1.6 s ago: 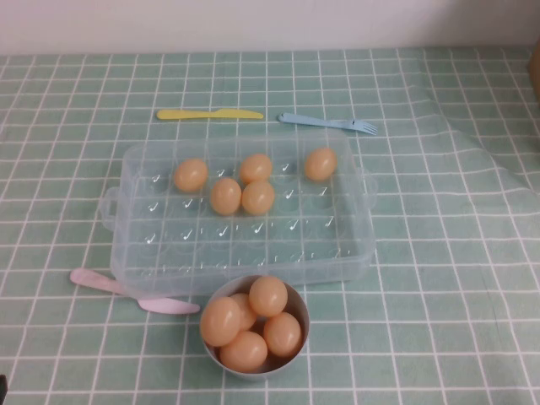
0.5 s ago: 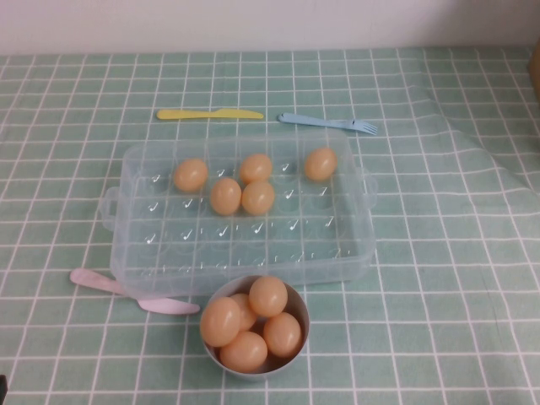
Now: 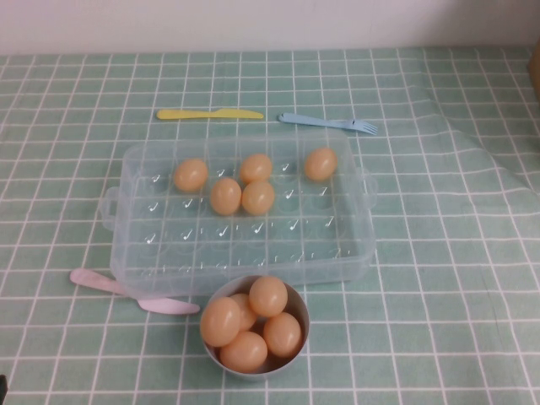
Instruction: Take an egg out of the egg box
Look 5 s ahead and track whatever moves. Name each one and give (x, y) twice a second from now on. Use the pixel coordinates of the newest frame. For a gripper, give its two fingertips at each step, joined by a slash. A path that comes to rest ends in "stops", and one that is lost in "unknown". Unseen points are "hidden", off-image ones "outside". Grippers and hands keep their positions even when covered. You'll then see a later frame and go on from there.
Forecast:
robot's right gripper: outside outside outside (442, 273)/(442, 273) (282, 229)/(296, 224) (252, 207)/(283, 205) (243, 200)/(272, 189) (244, 221)/(281, 195) (245, 221)/(282, 195) (247, 221)/(282, 195) (245, 214)/(279, 189)

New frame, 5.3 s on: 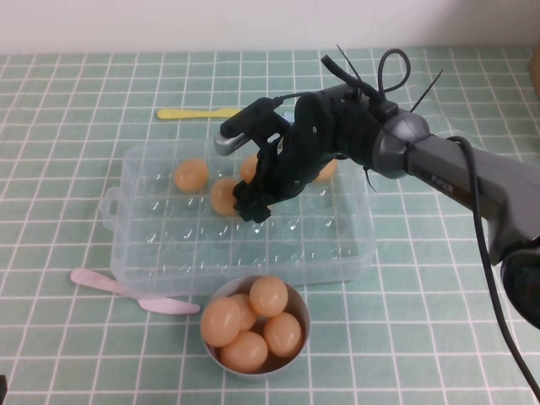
brown egg: hidden hidden hidden (281, 170) hidden hidden hidden hidden hidden hidden (274, 343)
robot's right gripper: (246, 213)/(277, 189) (247, 210)/(272, 192) (247, 211)/(272, 193) (258, 189)/(287, 171) (259, 300)/(292, 272) (250, 343)/(283, 318) (243, 336)/(275, 312) (240, 332)/(273, 309) (241, 337)/(273, 314) (242, 338)/(278, 311) (244, 333)/(282, 302)

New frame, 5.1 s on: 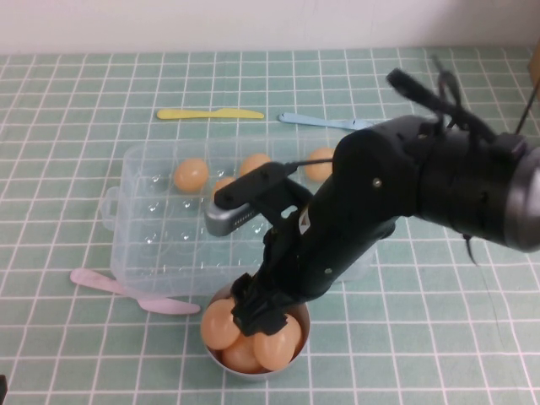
robot's right gripper: (245, 324)/(283, 292) (289, 293)/(301, 281) (396, 348)/(396, 348) outside outside outside outside outside stops

